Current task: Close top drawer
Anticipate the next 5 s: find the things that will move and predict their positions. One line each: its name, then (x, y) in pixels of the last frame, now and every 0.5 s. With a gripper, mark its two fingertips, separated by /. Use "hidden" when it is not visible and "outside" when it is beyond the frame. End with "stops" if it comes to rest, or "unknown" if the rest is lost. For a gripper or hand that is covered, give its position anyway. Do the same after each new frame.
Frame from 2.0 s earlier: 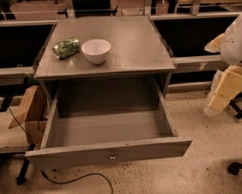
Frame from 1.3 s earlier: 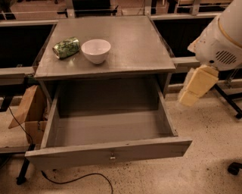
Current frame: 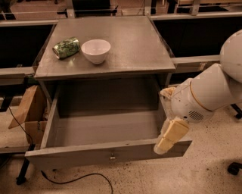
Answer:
grey wooden drawer: (109, 120) (109, 120) (109, 120) (109, 120) (109, 120) (109, 120) (108, 119) (108, 116) (108, 114) stops
robot gripper with yellow fingers: (161, 92)/(157, 151) (158, 93)/(154, 152) (145, 102)/(139, 156) (131, 113)/(123, 162) (126, 119)/(119, 162) (123, 126)/(116, 156) (120, 130)/(115, 149) (117, 131)/(114, 143) (115, 129)/(113, 140) (114, 128)/(112, 137) (112, 115)/(107, 136)

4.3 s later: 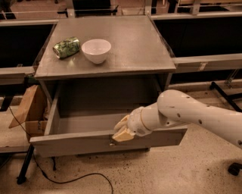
robot gripper with yellow fingers: (114, 129)/(113, 138) (113, 122)/(110, 136) (111, 104)/(105, 134) (111, 92)/(103, 131) (118, 94)/(110, 136) (129, 101)/(122, 144) (140, 112)/(133, 154) (140, 133)/(137, 152) (136, 145)/(135, 147) (127, 139)/(126, 146) (123, 134)/(118, 153)

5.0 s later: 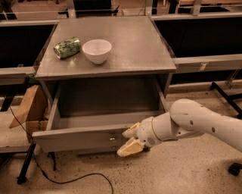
grey wooden drawer: (108, 110) (108, 106) (107, 103) (107, 102) (107, 102) (107, 99) (107, 95) (106, 92) (106, 91) stops
robot gripper with yellow fingers: (123, 134)/(118, 153) (126, 127)/(119, 157) (129, 121)/(119, 161) (125, 119)/(116, 146) (117, 120)/(115, 125) (117, 116)/(114, 124) (119, 110)/(112, 133) (123, 106)/(114, 134) (123, 107)/(116, 125) (123, 107)/(119, 118) (126, 105)/(123, 113)

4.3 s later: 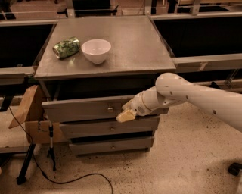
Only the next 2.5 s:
robot gripper with yellow fingers: (122, 108)/(117, 120) (125, 106)/(121, 114) (128, 104)/(125, 109) (129, 103)/(128, 106) (132, 104)/(129, 110) (136, 99)/(125, 117)

